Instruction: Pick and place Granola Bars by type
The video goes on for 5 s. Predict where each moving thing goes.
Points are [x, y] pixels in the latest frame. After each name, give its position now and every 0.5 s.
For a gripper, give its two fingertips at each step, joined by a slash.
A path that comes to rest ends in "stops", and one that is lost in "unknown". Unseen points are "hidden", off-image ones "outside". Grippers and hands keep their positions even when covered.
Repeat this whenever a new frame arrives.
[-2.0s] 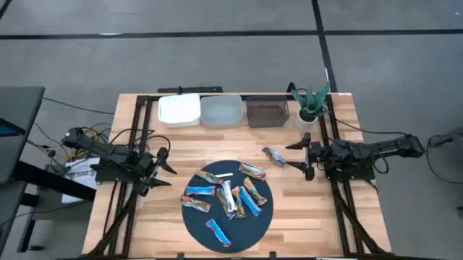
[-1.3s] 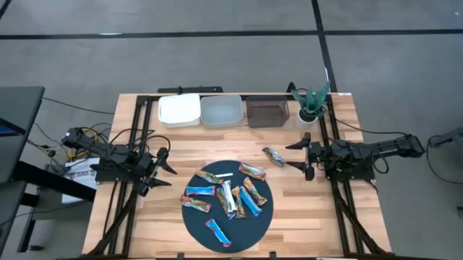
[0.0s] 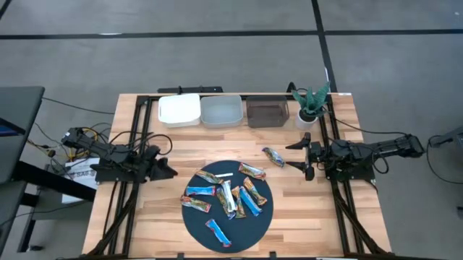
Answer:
robot's left gripper: [178, 175]/[174, 177] [179, 161]/[176, 164] [188, 163]/[191, 169] [200, 150]/[205, 156] [200, 147]/[205, 152] [201, 150]/[205, 156] [202, 164]/[205, 172] [197, 170]/[197, 179] [199, 169]/[198, 178] [203, 171]/[202, 179] [204, 175]/[203, 180]
robot's right gripper: [285, 162]/[285, 149] [285, 162]/[285, 149] [285, 160]/[285, 146] [290, 150]/[286, 148] [291, 146]/[286, 145] [293, 148]/[288, 145] [282, 166]/[284, 157] [274, 175]/[278, 165] [271, 175]/[276, 165] stops

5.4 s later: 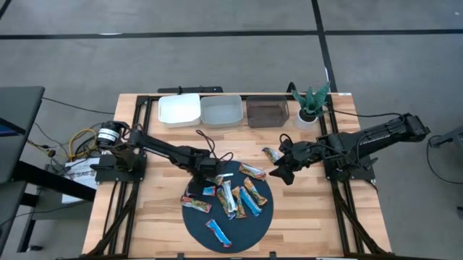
brown and blue granola bar: [209, 177] [211, 148] hidden hidden [175, 114] stops
robot's left gripper: [205, 175]/[204, 179] [213, 163]/[213, 165] [188, 117]/[190, 119] [173, 104]/[175, 105] [176, 107]/[182, 111] [201, 152]/[202, 158] [220, 174]/[219, 181] [235, 181]/[231, 188] [236, 192]/[231, 198] [242, 198]/[237, 203] [239, 196]/[235, 201]
robot's right gripper: [269, 174]/[274, 165] [269, 174]/[273, 165] [269, 174]/[273, 165] [269, 174]/[273, 165] [268, 174]/[272, 165] [269, 175]/[272, 166] [270, 180]/[273, 169] [273, 183]/[276, 172] [281, 182]/[284, 171] stops

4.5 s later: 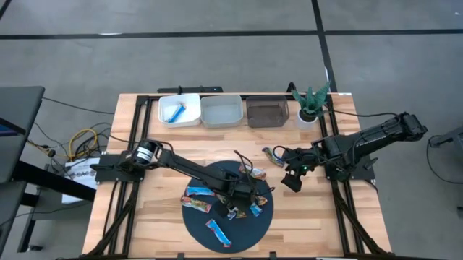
brown and white granola bar: [238, 202] [239, 201] [232, 179] [221, 144] [210, 108] [181, 92] [184, 105] [186, 113] hidden [186, 114] [186, 114]
robot's left gripper: [242, 198]/[237, 203] [239, 196]/[235, 201] [236, 195]/[236, 195] [236, 166]/[236, 167] [204, 107]/[204, 108] [182, 92]/[182, 92] [178, 96]/[180, 98] [182, 111]/[185, 114] [199, 107]/[201, 110] [205, 144]/[206, 147] [204, 155]/[205, 158]
robot's right gripper: [282, 182]/[285, 171] [282, 183]/[285, 172] [282, 183]/[285, 172] [282, 183]/[285, 172] [282, 183]/[285, 172] [282, 183]/[286, 172] [281, 183]/[286, 172] [281, 182]/[285, 172] [281, 181]/[285, 169] [272, 195]/[275, 184] [252, 194]/[257, 185]

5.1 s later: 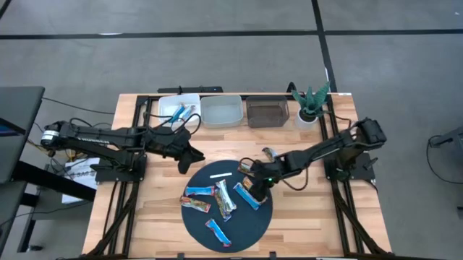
orange-brown granola bar: [255, 190] [255, 190] [246, 183] [237, 176] [226, 161] [218, 144] [218, 144] [218, 144] [217, 143] [207, 140] [178, 117]
robot's left gripper: [204, 156]/[205, 159] [203, 159]/[204, 162] [203, 160]/[204, 163] [203, 160]/[204, 163] [204, 144]/[207, 145] [210, 138]/[213, 140] [215, 139]/[218, 141] [216, 140]/[217, 140] [216, 138]/[216, 139] [206, 134]/[207, 134] [173, 108]/[174, 108]
robot's right gripper: [251, 193]/[257, 184] [251, 193]/[258, 185] [255, 193]/[257, 191] [242, 186]/[242, 186] [221, 155]/[221, 154] [218, 146]/[218, 146] [218, 146]/[218, 145] [218, 145]/[218, 145] [216, 146]/[219, 143] [225, 137]/[232, 130] [235, 142]/[241, 136]

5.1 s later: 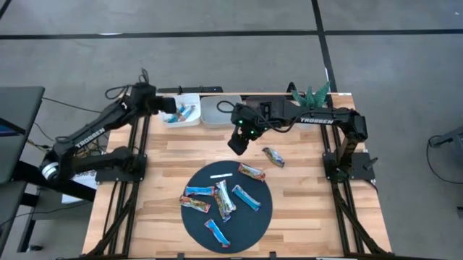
white and blue granola bar: [226, 196] [226, 196] [226, 196] [226, 196] [226, 196] [226, 195] [226, 193] [226, 192] hidden hidden [205, 140]
robot's left gripper: [168, 102]/[169, 102] [167, 100]/[171, 100] [183, 113]/[186, 115] [192, 144]/[192, 147] [192, 152]/[193, 155] [191, 153]/[191, 156] [189, 152]/[189, 155] [189, 152]/[189, 155] [189, 152]/[189, 155] [189, 145]/[190, 147] [193, 134]/[196, 138]
robot's right gripper: [235, 143]/[241, 136] [235, 142]/[241, 136] [240, 155]/[244, 148] [234, 184]/[238, 178] [224, 204]/[230, 199] [224, 201]/[230, 196] [227, 195]/[230, 192] [228, 193]/[229, 193] [222, 181]/[222, 181] [211, 157]/[211, 157] [207, 152]/[207, 152]

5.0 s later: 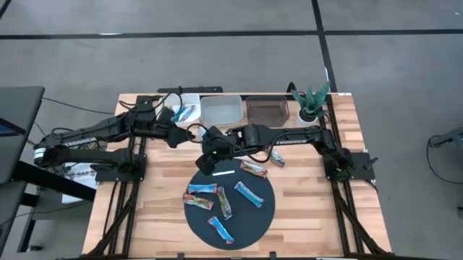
white and blue granola bar: [205, 140] [204, 139] [203, 139] [202, 140] [200, 141] [187, 121] [170, 106] [176, 107] stops
robot's left gripper: [192, 134]/[195, 137] [204, 134]/[205, 137] [203, 137]/[204, 138] [203, 137]/[203, 138] [202, 138]/[203, 138] [188, 119]/[189, 119] [175, 101]/[176, 101] [174, 99]/[179, 99] [186, 104]/[188, 106] [193, 127]/[193, 131] [202, 136]/[201, 141]
robot's right gripper: [207, 152]/[207, 152] [206, 151]/[206, 151] [206, 150]/[206, 150] [205, 150]/[205, 150] [207, 150]/[214, 142] [236, 161]/[243, 151] [238, 162]/[244, 153] [238, 161]/[244, 153] [244, 166]/[247, 158] [267, 166]/[270, 161] [282, 162]/[285, 158]

